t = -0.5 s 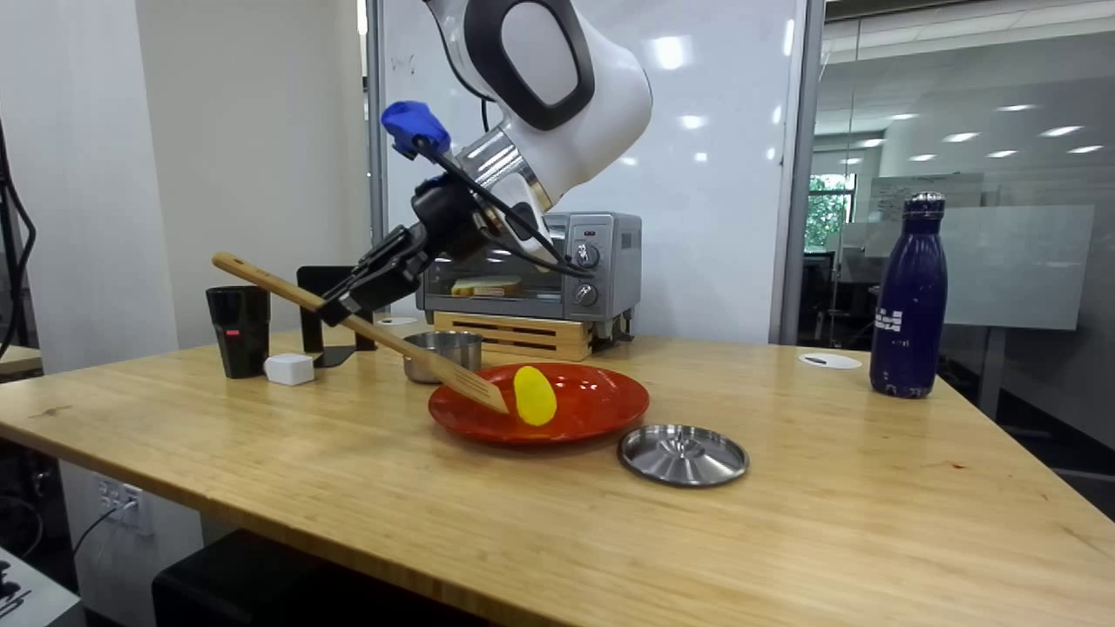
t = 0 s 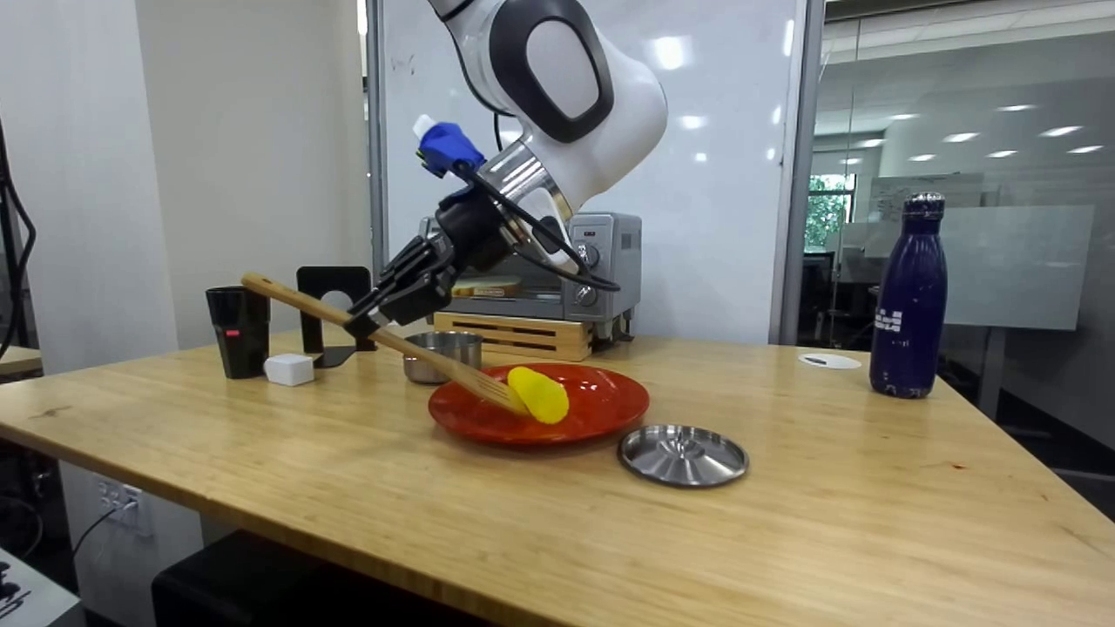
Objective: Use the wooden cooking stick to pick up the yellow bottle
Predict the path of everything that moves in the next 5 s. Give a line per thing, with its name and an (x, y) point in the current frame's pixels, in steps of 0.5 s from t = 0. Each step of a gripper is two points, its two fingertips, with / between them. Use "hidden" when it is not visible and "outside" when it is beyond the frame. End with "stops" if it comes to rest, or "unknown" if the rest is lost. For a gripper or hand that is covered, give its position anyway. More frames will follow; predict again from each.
wooden spatula: (395, 350) (413, 355) (430, 360) (443, 365) (456, 370) (468, 370) (479, 368) (491, 374) (504, 380) (513, 393) (539, 408)
yellow bottle: (538, 394) (551, 393) (563, 392) (568, 391) (573, 389) (576, 386) (579, 382) (580, 377) (581, 373) (583, 372) (600, 370)
red plate: (538, 402) (538, 402) (538, 402) (538, 402) (538, 402) (538, 402) (538, 402) (538, 402) (538, 402) (544, 401) (568, 398)
gripper: (353, 339)/(353, 327) (382, 356)/(380, 343) (396, 359)/(392, 346) (420, 370)/(412, 359) (444, 382)/(430, 374) (441, 366)/(423, 360) (460, 371)/(440, 364) (485, 381)/(464, 373) (497, 379)/(477, 372) (508, 403)/(488, 396) (541, 421)/(521, 418)

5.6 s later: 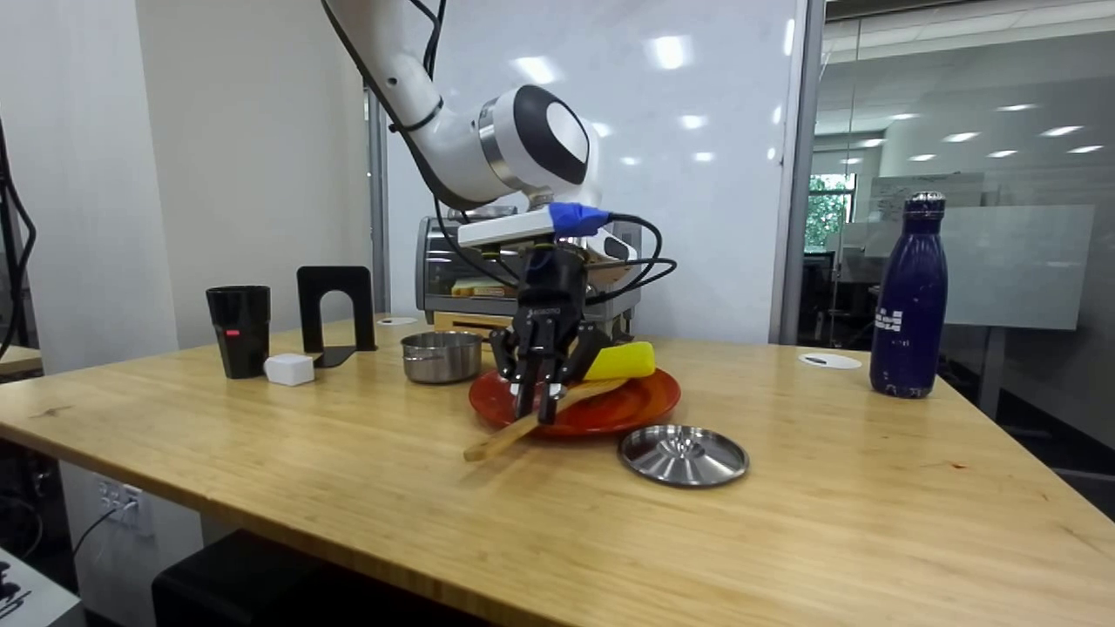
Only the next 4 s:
wooden spatula: (547, 411) (547, 406) (538, 398) (523, 384) (497, 351) (450, 314) (389, 277) (334, 246) (308, 233)
yellow bottle: (608, 362) (606, 354) (594, 341) (579, 328) (555, 298) (518, 266) (470, 237) (429, 215) (409, 204)
gripper: (546, 425)/(525, 424) (546, 421)/(526, 420) (536, 410)/(516, 410) (521, 398)/(502, 398) (495, 365)/(476, 365) (448, 326)/(429, 326) (383, 286)/(364, 285) (326, 254)/(307, 253) (299, 239)/(280, 238)

